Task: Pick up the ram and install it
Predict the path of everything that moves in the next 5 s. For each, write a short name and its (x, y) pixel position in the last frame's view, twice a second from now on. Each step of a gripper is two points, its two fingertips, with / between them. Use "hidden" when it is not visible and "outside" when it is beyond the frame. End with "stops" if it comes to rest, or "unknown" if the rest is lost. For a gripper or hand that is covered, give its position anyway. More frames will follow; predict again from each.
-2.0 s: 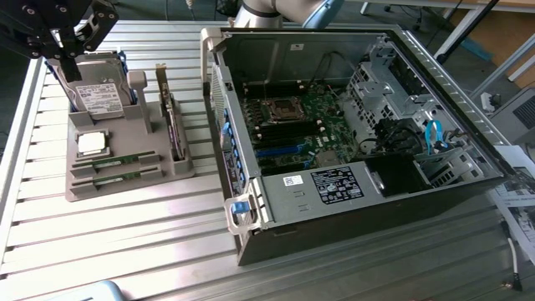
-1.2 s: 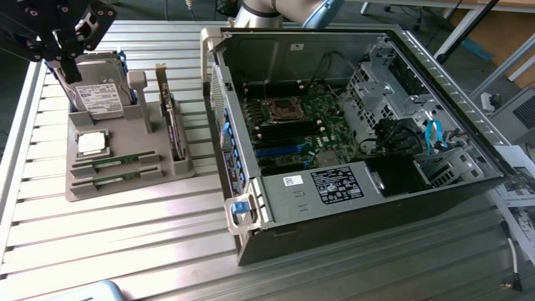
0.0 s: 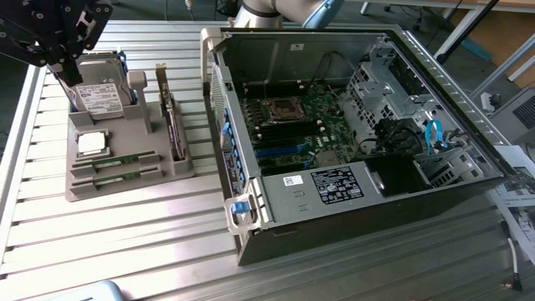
gripper: (73, 80)/(72, 80) (73, 81)/(72, 81) (73, 82)/(72, 83) (73, 84)/(73, 84) (74, 85)/(74, 85) (74, 86)/(74, 86) (76, 85)/(76, 86) (80, 85)/(79, 85) stops

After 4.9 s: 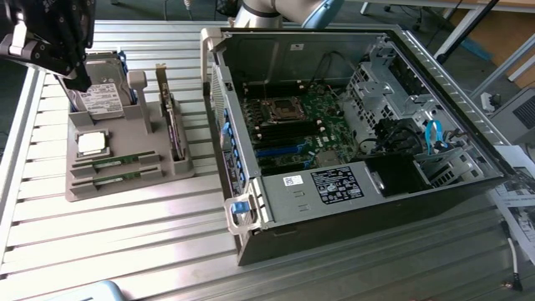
gripper: (82, 86)/(82, 86) (82, 86)/(82, 87) (83, 87)/(83, 87) (84, 88)/(84, 88) (84, 88)/(84, 88) (85, 87)/(85, 88) (86, 87)/(85, 88) (89, 86)/(89, 87) (91, 86)/(91, 86) (92, 82)/(92, 83) (93, 81)/(93, 82)

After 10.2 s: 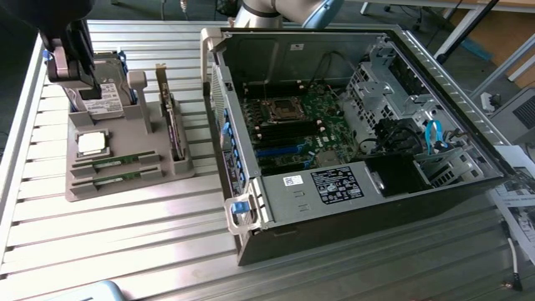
gripper: (94, 94)/(94, 95) (95, 98)/(95, 99) (97, 102)/(97, 103) (99, 107)/(99, 107) (100, 110)/(100, 110) (100, 110)/(100, 110) (100, 110)/(100, 110) (100, 106)/(100, 114) stops

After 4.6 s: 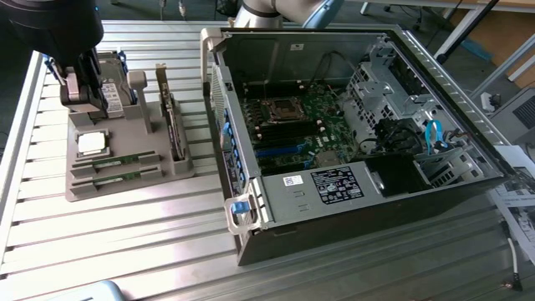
gripper: (100, 108)/(100, 115) (100, 110)/(100, 118) (100, 111)/(100, 118) (100, 112)/(100, 119) (101, 114)/(101, 122) (102, 116)/(102, 123) (103, 117)/(103, 125) (103, 119)/(103, 126) (104, 120)/(104, 128) stops

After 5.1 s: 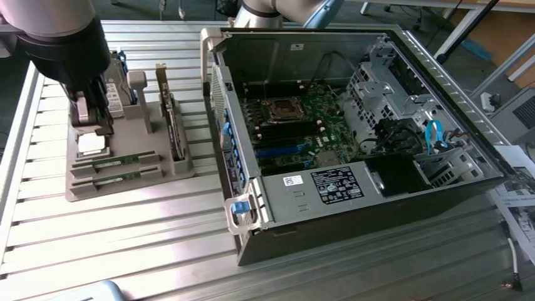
gripper: (105, 124)/(106, 132) (106, 126)/(106, 133) (107, 128)/(107, 135) (108, 130)/(108, 137) (109, 132)/(109, 139) (109, 133)/(110, 141) (109, 133)/(110, 141) (109, 135)/(110, 142) (109, 136)/(110, 144) stops

